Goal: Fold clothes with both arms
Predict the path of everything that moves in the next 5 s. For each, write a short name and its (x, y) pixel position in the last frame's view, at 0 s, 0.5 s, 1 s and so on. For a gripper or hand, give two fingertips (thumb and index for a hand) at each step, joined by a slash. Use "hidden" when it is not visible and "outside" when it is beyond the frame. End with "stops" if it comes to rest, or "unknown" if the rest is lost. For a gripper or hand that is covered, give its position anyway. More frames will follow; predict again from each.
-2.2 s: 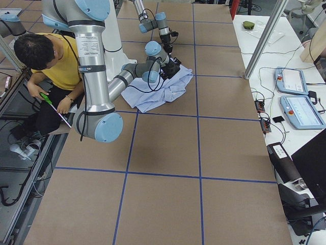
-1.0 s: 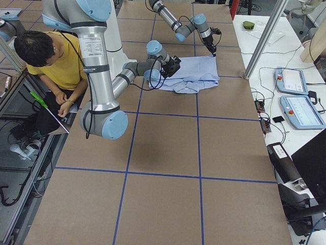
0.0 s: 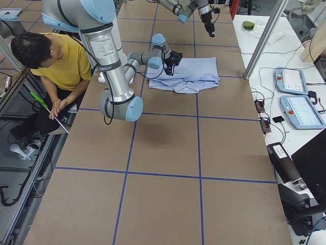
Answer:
hand on the left: (58, 112)/(53, 119) (60, 110)/(56, 117) (63, 107)/(60, 116) (64, 107)/(61, 115) (62, 107)/(59, 114) (60, 108)/(58, 113) (60, 108)/(59, 113) (61, 109)/(59, 113) stops
hand on the right: (57, 109)/(55, 115) (59, 109)/(57, 116) (62, 109)/(59, 117) (62, 109)/(60, 117) (61, 109)/(60, 115) stops
robot's left gripper: (211, 37)/(213, 37) (211, 35)/(213, 35) (210, 35)/(212, 35) (210, 35)/(212, 35) (210, 35)/(212, 35) (210, 34)/(212, 35) (209, 25)/(211, 26) (209, 22)/(210, 23) stops
robot's right gripper: (177, 66)/(172, 75) (167, 69)/(166, 77) (159, 73)/(160, 80) (158, 81)/(159, 87) (154, 90)/(156, 96) (162, 81)/(164, 87) (173, 74)/(175, 80) (178, 79)/(180, 84) (181, 88)/(184, 94) (183, 87)/(187, 93) (178, 78)/(176, 86)

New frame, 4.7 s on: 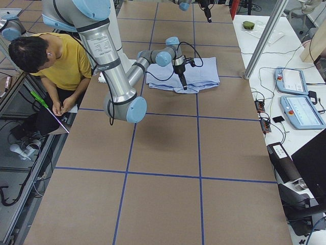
robot's left gripper: (209, 22)/(210, 23) (209, 22)/(211, 23) (210, 21)/(211, 22) (210, 21)/(211, 22) (210, 21)/(211, 22) (210, 21)/(211, 22) (210, 21)/(211, 22) (210, 21)/(211, 22) (210, 21)/(211, 22) (202, 24)/(204, 23) (177, 37)/(181, 36)
robot's right gripper: (183, 84)/(185, 90) (173, 74)/(168, 82) (164, 71)/(155, 78) (160, 74)/(151, 80) (155, 78)/(146, 84) (154, 80)/(145, 85) (153, 82)/(147, 85) (152, 82)/(149, 84) (151, 81)/(151, 81) stops

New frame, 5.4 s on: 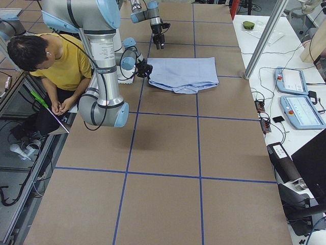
light blue shirt: (183, 75) (183, 75) (183, 75) (183, 75) (183, 74) (183, 74) (180, 73) (179, 72) (183, 73) (187, 73) (190, 72)
hand on the left: (60, 110)/(61, 114) (54, 93)/(56, 94) (49, 76)/(51, 74) (45, 69)/(48, 65) (44, 73)/(47, 69) (56, 98)/(58, 100) (63, 113)/(64, 118) stops
robot's left gripper: (160, 50)/(164, 49) (152, 58)/(156, 58) (152, 59)/(155, 59) (151, 59)/(154, 60) (150, 60)/(153, 60) (150, 61)/(151, 61) (149, 55)/(149, 55) (149, 44)/(149, 44) (170, 43)/(170, 43) (184, 41)/(184, 41) (195, 45)/(195, 45)
robot's right gripper: (149, 79)/(149, 79) (149, 79)/(149, 79) (149, 79)/(149, 79) (149, 79)/(149, 79) (149, 78)/(149, 78) (149, 78)/(149, 78) (149, 73)/(149, 73) (151, 65)/(150, 65) (175, 62)/(174, 62) (192, 63)/(192, 63) (200, 67)/(200, 67)

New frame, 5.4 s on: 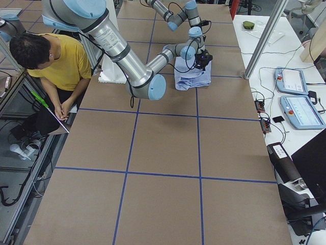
light blue shirt: (193, 72) (195, 72) (197, 71) (198, 71) stops
robot's left gripper: (201, 49)/(201, 49) (208, 54)/(208, 54) (215, 55)/(215, 55) (217, 48)/(224, 48) (213, 43)/(218, 44) (206, 31)/(207, 33) (202, 11)/(199, 14) outside/(196, 1) outside stops
robot's right gripper: (204, 71)/(204, 71) (207, 73)/(206, 73) (212, 75)/(210, 76) (222, 73)/(213, 79) (219, 77)/(211, 85) (217, 94)/(213, 105) (211, 127)/(210, 141) (194, 156)/(196, 173) (187, 166)/(190, 184) (182, 169)/(184, 188) (182, 165)/(185, 183)

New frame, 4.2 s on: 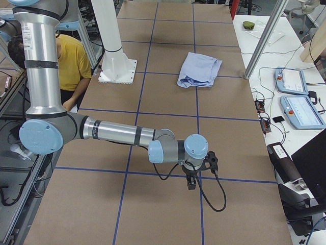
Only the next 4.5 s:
hand on the left: outside outside outside (63, 108)/(61, 112) (63, 107)/(61, 112) (65, 104)/(62, 109) (67, 100)/(64, 105) outside outside outside
robot's right gripper: (187, 166)/(189, 185) (181, 169)/(184, 187) (182, 162)/(185, 180) (176, 154)/(178, 172) (170, 155)/(172, 172) (170, 153)/(172, 170) (171, 150)/(174, 167) (175, 147)/(179, 164) stops

